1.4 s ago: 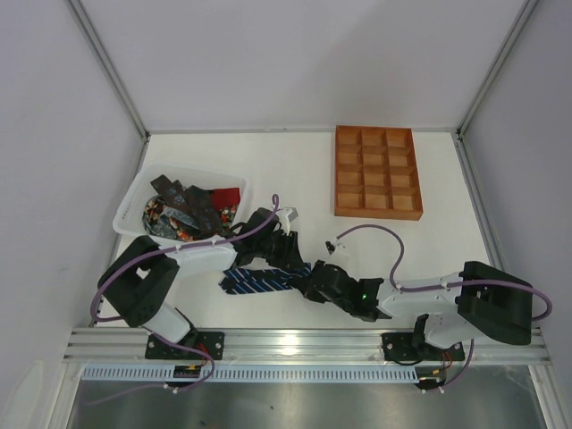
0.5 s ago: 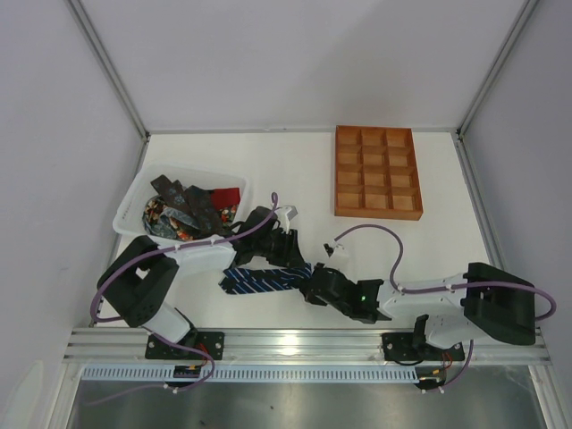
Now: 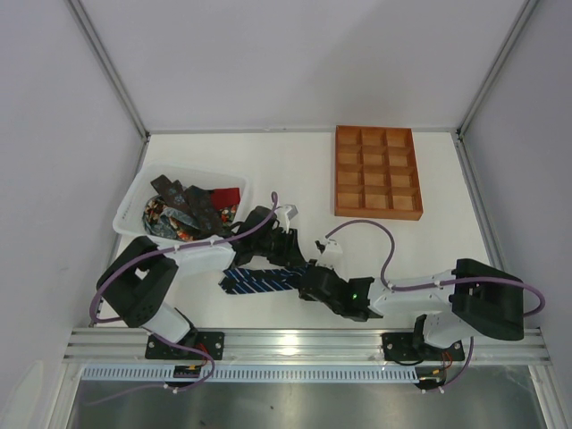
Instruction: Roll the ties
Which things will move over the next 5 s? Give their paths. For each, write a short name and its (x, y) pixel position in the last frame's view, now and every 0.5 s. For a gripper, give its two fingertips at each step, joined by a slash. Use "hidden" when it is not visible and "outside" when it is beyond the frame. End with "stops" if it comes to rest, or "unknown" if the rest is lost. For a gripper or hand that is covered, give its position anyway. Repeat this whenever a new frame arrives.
robot's left gripper: (298, 261)/(305, 263) (292, 252)/(299, 253) (297, 250)/(298, 250) (297, 256)/(297, 256) (300, 262)/(300, 262) (300, 261)/(300, 261) (303, 254)/(305, 255) (303, 259)/(304, 259) (303, 262)/(304, 262) (292, 245)/(299, 246) (285, 259)/(285, 259)
robot's right gripper: (297, 282)/(297, 282) (303, 295)/(303, 295) (307, 287)/(307, 287) (303, 287)/(303, 287) (297, 279)/(297, 279) (297, 286)/(297, 286) (306, 286)/(306, 286) (301, 279)/(301, 279) (296, 279)/(296, 279) (309, 274)/(309, 274) (304, 272)/(304, 272)

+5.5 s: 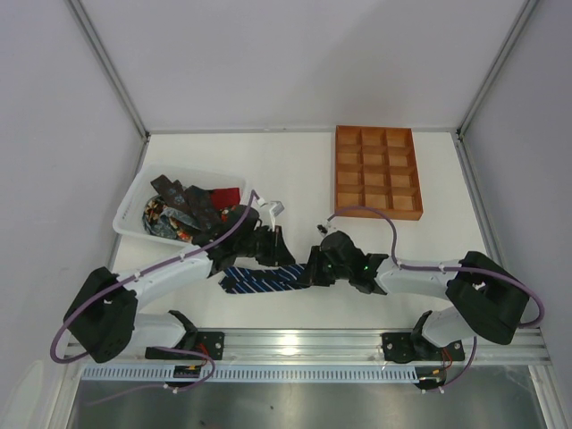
robot's left gripper: (294, 262)/(295, 262) (297, 280)/(297, 280) (292, 283)/(293, 283) (292, 283)/(292, 283) (292, 283)/(292, 283) (289, 283)/(292, 284) (268, 251)/(273, 251) (243, 255)/(244, 255) (237, 269)/(237, 269) (239, 277)/(239, 277) (248, 267)/(251, 267)
robot's right gripper: (298, 280)/(298, 280) (300, 281)/(300, 281) (302, 284)/(303, 284) (300, 262)/(318, 263) (294, 271)/(309, 270) (292, 270)/(305, 269) stops

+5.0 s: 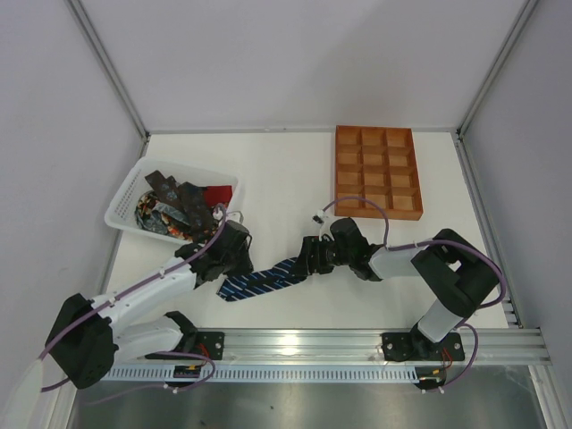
robot's left gripper: (248, 267)/(251, 267) (280, 268)/(280, 268) (281, 276)/(281, 276) (277, 276)/(277, 276) (267, 280)/(268, 280) (264, 282)/(265, 282) (275, 279)/(276, 279) (286, 281)/(287, 281) (270, 277)/(276, 277) (255, 275)/(261, 275) (250, 276)/(256, 275)
robot's right gripper: (290, 272)/(302, 270) (290, 274)/(301, 271) (290, 277)/(300, 272) (280, 280)/(290, 274) (275, 278)/(285, 273) (273, 276)/(285, 271) (275, 276)/(286, 271) (285, 277)/(297, 272) (285, 279)/(297, 274) (273, 280)/(286, 275) (266, 283)/(279, 279)

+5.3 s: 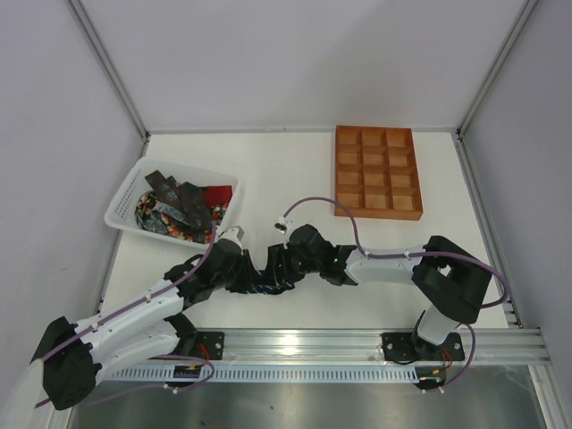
navy striped tie: (263, 282) (264, 282) (265, 281) (265, 281) (265, 281) (266, 281) (263, 280) (260, 279) (259, 277) (257, 274) (257, 272)
robot's left gripper: (255, 281)/(260, 280) (258, 284)/(263, 283) (263, 280)/(267, 279) (272, 277)/(276, 277) (281, 279)/(284, 279) (275, 286)/(279, 285) (267, 283)/(271, 283) (264, 284)/(269, 283) (254, 272)/(263, 271) (244, 269)/(250, 267) (245, 270)/(248, 269)
robot's right gripper: (261, 282)/(274, 278) (258, 282)/(270, 278) (262, 278)/(275, 273) (296, 270)/(309, 267) (293, 273)/(304, 272) (287, 276)/(296, 276) (278, 277)/(288, 277) (269, 276)/(281, 276) (268, 273)/(280, 274) (269, 273)/(283, 275) (274, 280)/(287, 282)

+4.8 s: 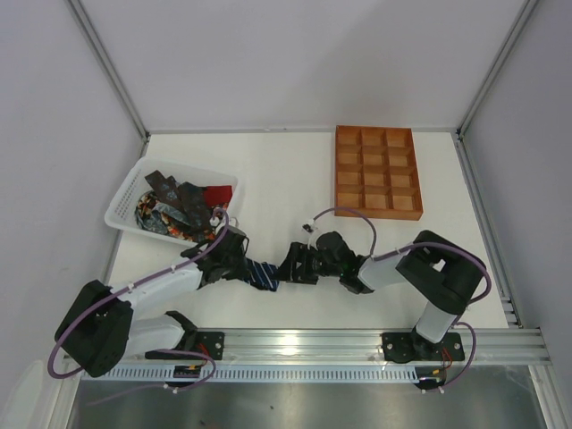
navy striped tie: (256, 273) (265, 276) (281, 285) (280, 287) (280, 287) (277, 287) (274, 288) (272, 287) (270, 286) (273, 258) (316, 220)
robot's left gripper: (243, 271)/(247, 270) (253, 270)/(255, 269) (270, 290)/(274, 289) (264, 282)/(271, 280) (278, 282)/(284, 281) (273, 288)/(279, 287) (268, 291)/(274, 290) (266, 290)/(271, 289) (264, 290)/(270, 289) (257, 275)/(265, 274) (253, 275)/(262, 274)
robot's right gripper: (272, 277)/(286, 279) (283, 282)/(297, 285) (310, 280)/(323, 284) (308, 286)/(321, 287) (294, 282)/(305, 284) (287, 283)/(298, 284) (279, 285)/(290, 285) (272, 284)/(281, 283) (276, 284)/(277, 284) (285, 252)/(287, 252) (326, 219)/(327, 219)

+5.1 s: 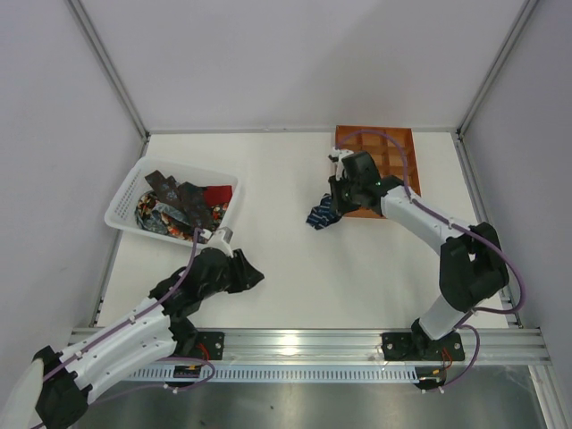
navy striped tie: (325, 212) (335, 192) (337, 195) (344, 196) (353, 197) stops
robot's right gripper: (332, 209)/(334, 208) (342, 184)/(343, 183) (353, 192)/(355, 192) (358, 193)/(359, 192) (362, 193)/(363, 193) (351, 197)/(352, 197) (346, 202)/(355, 198) (341, 200)/(356, 196) (344, 203)/(362, 200) (362, 203)/(362, 203) (356, 204)/(356, 204)

